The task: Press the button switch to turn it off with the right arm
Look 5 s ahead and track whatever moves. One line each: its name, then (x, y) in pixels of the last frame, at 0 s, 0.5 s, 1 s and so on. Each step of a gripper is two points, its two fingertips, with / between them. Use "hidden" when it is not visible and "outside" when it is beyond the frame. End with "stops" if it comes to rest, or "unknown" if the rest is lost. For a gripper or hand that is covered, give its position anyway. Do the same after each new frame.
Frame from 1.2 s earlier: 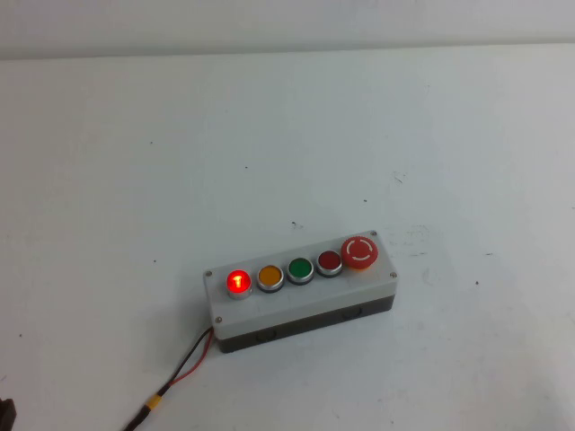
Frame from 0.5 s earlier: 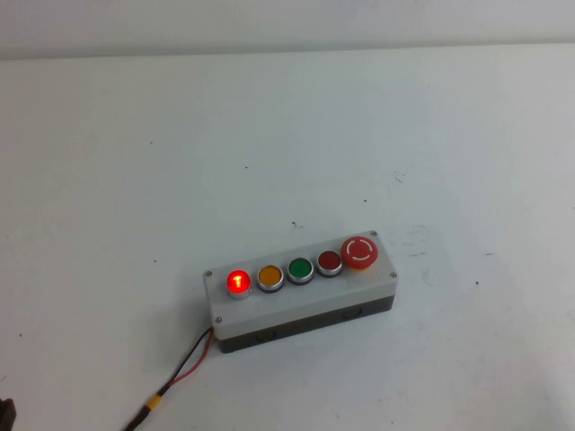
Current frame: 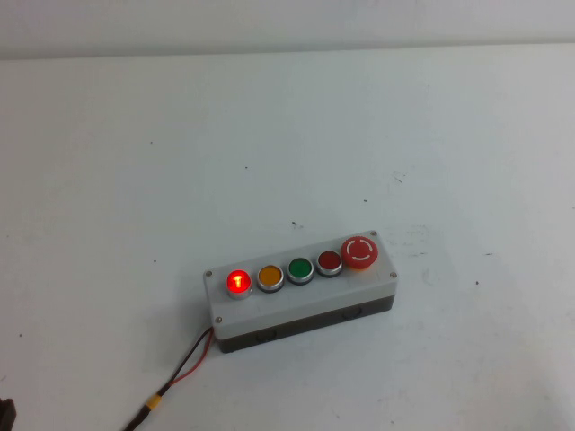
robot's right gripper: outside outside outside outside (435, 292)/(436, 292) (255, 279)/(255, 279) (230, 278)/(230, 278) (236, 278)/(236, 278) (239, 282)/(239, 282) (237, 231)/(237, 231) (371, 180)/(371, 180)

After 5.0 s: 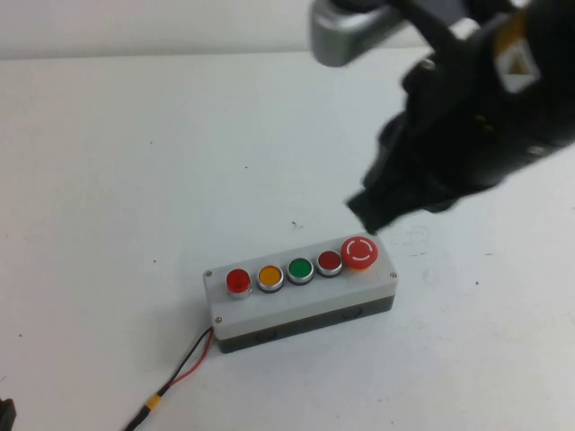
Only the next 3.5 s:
robot's right gripper: (371, 180)/(371, 180) (534, 284)/(534, 284) outside outside outside outside stops

